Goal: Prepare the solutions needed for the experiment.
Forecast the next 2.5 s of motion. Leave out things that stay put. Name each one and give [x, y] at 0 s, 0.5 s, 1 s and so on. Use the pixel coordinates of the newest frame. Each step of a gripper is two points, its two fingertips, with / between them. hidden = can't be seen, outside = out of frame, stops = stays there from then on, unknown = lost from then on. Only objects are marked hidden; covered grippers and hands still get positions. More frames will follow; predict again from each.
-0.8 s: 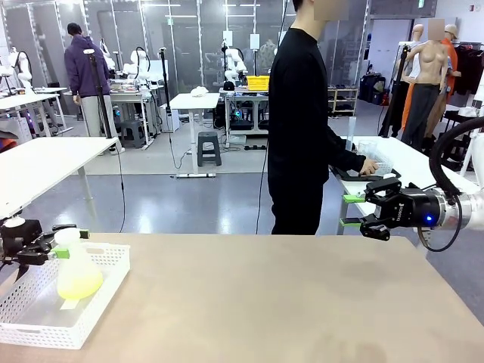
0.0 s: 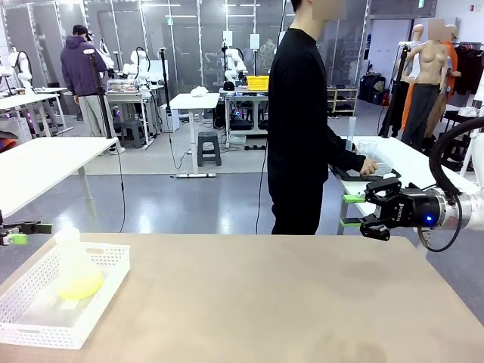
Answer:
robot's left gripper: [27, 241]/[51, 229] [24, 241]/[50, 232] [13, 226]/[43, 228] [15, 224]/[35, 247] [18, 217]/[34, 249] [11, 212]/[31, 245]

